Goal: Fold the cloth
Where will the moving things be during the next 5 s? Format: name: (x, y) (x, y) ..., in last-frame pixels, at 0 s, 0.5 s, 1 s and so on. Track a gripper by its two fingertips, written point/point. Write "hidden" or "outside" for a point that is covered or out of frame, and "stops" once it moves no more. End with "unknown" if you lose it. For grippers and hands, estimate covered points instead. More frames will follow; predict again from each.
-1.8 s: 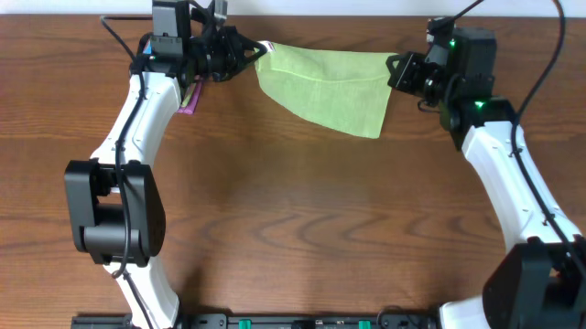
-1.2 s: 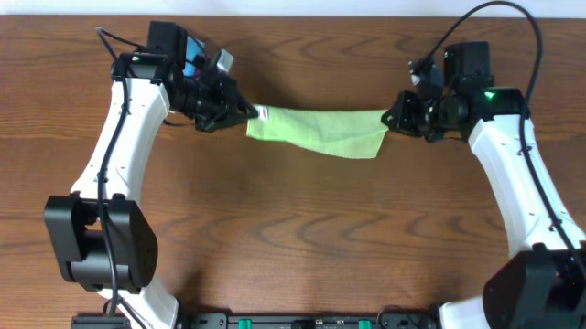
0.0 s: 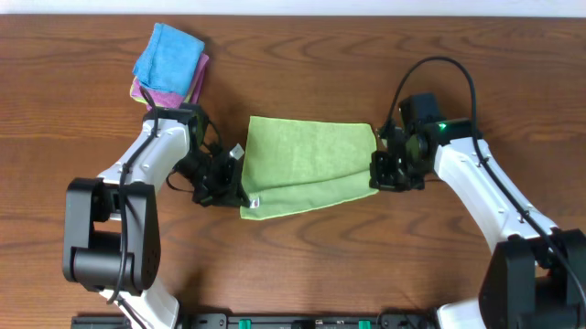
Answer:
green cloth: (308, 163) (309, 153) (310, 144) (309, 143) (310, 143) (310, 143) (310, 143) (310, 143) (310, 143) (307, 143) (300, 140)
robot's left gripper: (253, 200)/(253, 199) (259, 152)/(259, 151) (253, 125)/(254, 124) (251, 121)/(252, 121) (242, 122)/(257, 117) (247, 118)/(251, 116) (279, 120)/(280, 120) (277, 133)/(278, 133) stops
robot's right gripper: (371, 184)/(371, 184) (372, 143)/(372, 143) (370, 130)/(370, 130) (369, 129)/(369, 129) (365, 126)/(381, 128) (362, 129)/(393, 137) (360, 131)/(396, 143) (359, 133)/(392, 147) (352, 133)/(378, 146) (354, 136)/(354, 136) (332, 125)/(332, 125)

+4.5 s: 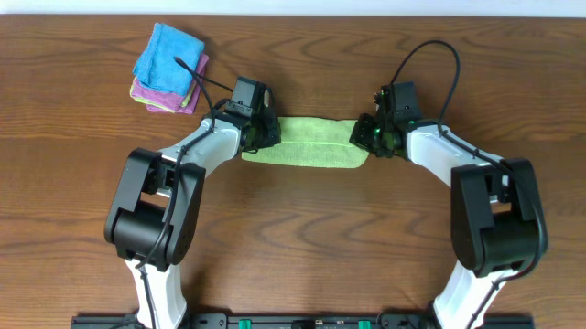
green cloth: (307, 143) (300, 140) (291, 136) (282, 137) (275, 137) (259, 136) (252, 140) (247, 143) stops
robot's left gripper: (276, 134)/(277, 134) (276, 135)/(277, 135) (276, 136)/(277, 136) (272, 119)/(272, 119) (237, 103)/(238, 103) (224, 100)/(225, 99) (218, 99)/(218, 98) (216, 98)/(216, 98) (200, 96)/(201, 96) (188, 101)/(202, 94) (173, 120)/(206, 100)
robot's right gripper: (354, 136)/(354, 136) (332, 125)/(332, 125) (302, 112)/(302, 112) (293, 115)/(293, 115) (283, 114)/(283, 114) (260, 113)/(260, 113) (249, 126)/(249, 126) (239, 136)/(244, 136) (216, 155)/(232, 151) (223, 145)/(247, 141) (272, 124)/(311, 119)

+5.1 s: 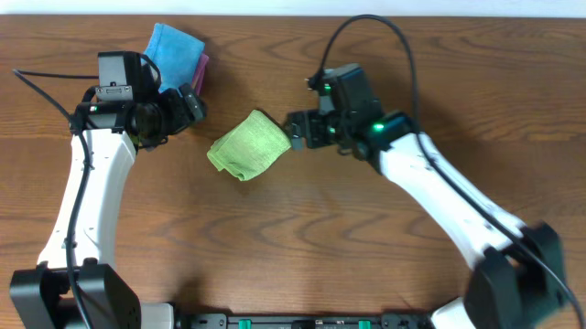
green cloth: (250, 144) (250, 144) (250, 144) (251, 144) (252, 144) (257, 140) (257, 113) (231, 66) (186, 20) (179, 8) (170, 7)
robot's left gripper: (176, 122)/(209, 102) (196, 142)/(224, 120) (211, 167)/(233, 142) (222, 178)/(240, 152) (235, 176)/(253, 151) (250, 162)/(257, 152) (256, 140)/(256, 139) (233, 47)/(234, 46) (182, 15)/(182, 14) outside outside
robot's right gripper: (286, 128)/(326, 121) (342, 151)/(390, 143) (368, 198)/(416, 196) (376, 207)/(424, 206) stops

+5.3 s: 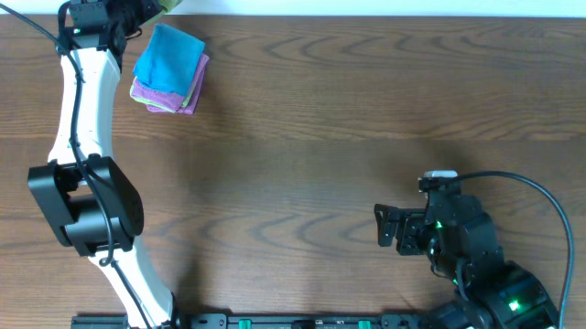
green cloth: (157, 5) (167, 24) (168, 38) (165, 47) (164, 52) (162, 54) stops
robot's left gripper: outside (159, 16)/(160, 16) (162, 47)/(163, 47) (166, 67)/(167, 66) (154, 79)/(174, 68) (140, 81)/(172, 62) (147, 57)/(152, 54) (150, 32)/(150, 32) (160, 48)/(161, 47) (159, 54)/(159, 54) (157, 55)/(159, 54)

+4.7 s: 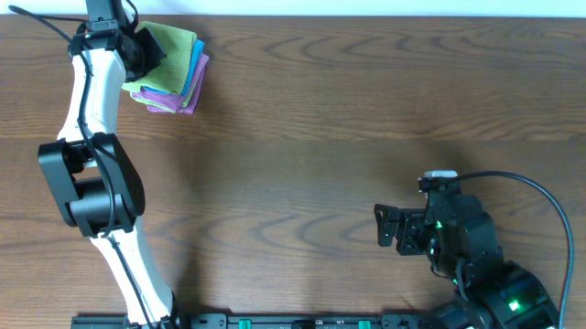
robot's left gripper: (159, 56)/(160, 56) (142, 43)/(158, 33) (118, 46)/(159, 29) (107, 75)/(152, 58) (90, 116)/(145, 101) (83, 148)/(143, 136) (110, 188)/(164, 181) (135, 215)/(184, 213) (150, 223)/(196, 227) (157, 225)/(202, 231) (156, 226)/(201, 232)

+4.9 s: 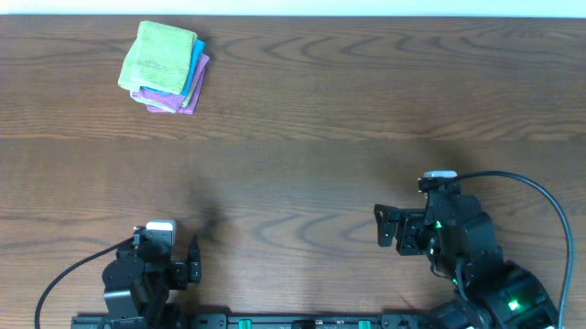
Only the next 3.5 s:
robot's right gripper: (376, 208)/(424, 207) (382, 207)/(430, 207) (421, 218)/(472, 225) (421, 227)/(471, 231) (414, 232)/(462, 235) (410, 233)/(457, 234) stops

